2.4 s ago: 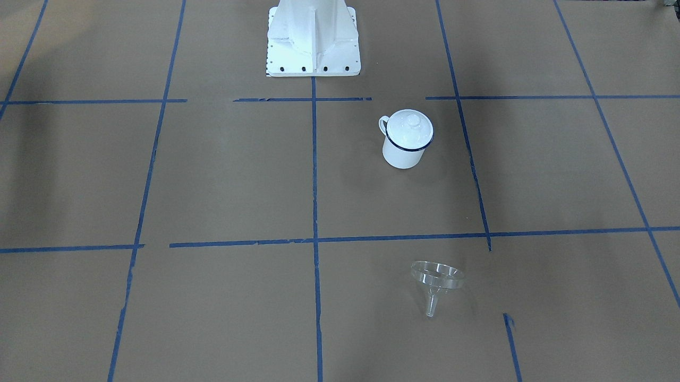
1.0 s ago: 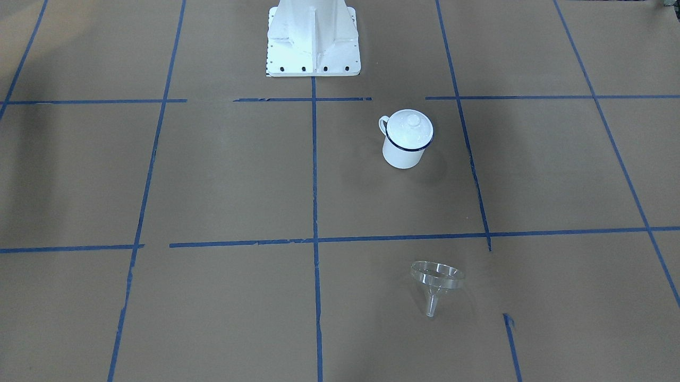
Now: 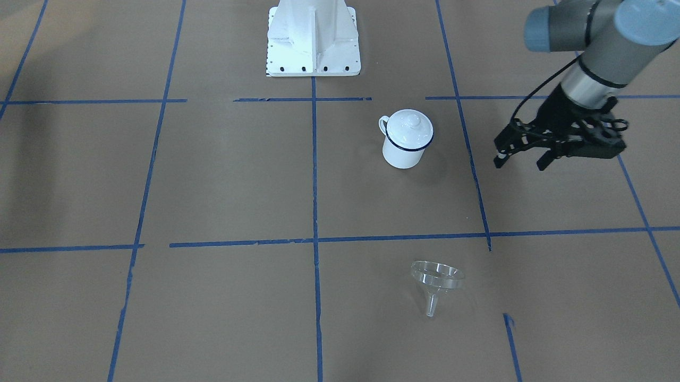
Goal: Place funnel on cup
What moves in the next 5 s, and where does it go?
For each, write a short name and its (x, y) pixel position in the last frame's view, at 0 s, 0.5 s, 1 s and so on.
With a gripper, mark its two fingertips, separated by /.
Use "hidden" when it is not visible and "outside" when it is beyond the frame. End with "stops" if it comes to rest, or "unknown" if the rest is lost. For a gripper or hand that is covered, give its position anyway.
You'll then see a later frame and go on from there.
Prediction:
white round lid: (409, 127) (409, 127) (409, 127) (409, 127) (408, 128) (407, 128) (417, 115) (435, 91) (458, 92) (457, 114) (452, 132)
robot's left gripper: (539, 168)/(499, 165) (459, 141)/(421, 145) (432, 127)/(397, 133) (428, 123)/(394, 129) (428, 122)/(395, 127) (424, 120)/(396, 124) (419, 112)/(405, 114) (439, 82)/(424, 83) (477, 74)/(463, 74) (465, 109)/(452, 109) (460, 126)/(448, 126)

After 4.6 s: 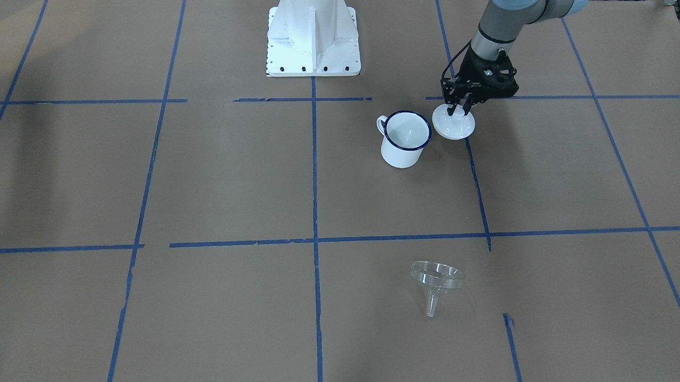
clear funnel: (436, 282) (436, 282) (436, 282) (436, 282) (436, 282) (436, 282) (436, 282) (437, 283) (439, 283) (436, 273) (448, 202)
robot's left gripper: (462, 114)/(450, 114) (459, 126)/(447, 126) (465, 125)/(442, 125) (482, 120)/(449, 120) (480, 143)/(453, 147) (451, 208)/(438, 225) (441, 254)/(437, 278) (441, 277)/(440, 300) (440, 289)/(439, 297) (434, 286)/(434, 287) (421, 219)/(420, 220)

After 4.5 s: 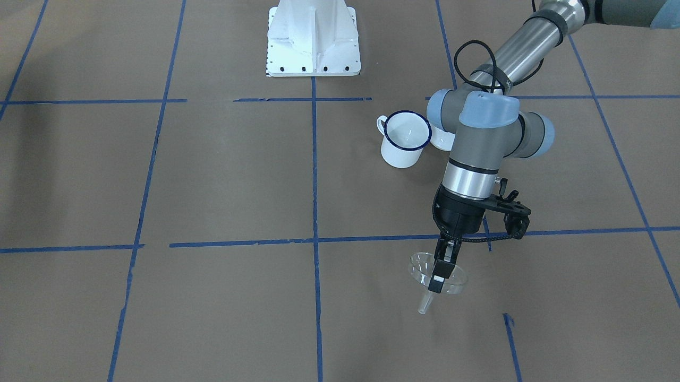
clear funnel: (436, 278) (447, 207) (459, 136) (442, 114) (423, 117) (415, 123) (408, 127) stops
robot's left gripper: (435, 288)/(435, 289) (421, 226)/(421, 227) (435, 140)/(433, 141) (423, 116)/(421, 117) (398, 130)/(397, 131) (393, 133)/(392, 134) (395, 137)/(394, 138) (394, 137)/(393, 138) (393, 136)/(391, 138) (400, 132)/(385, 140) (450, 118)/(412, 128)

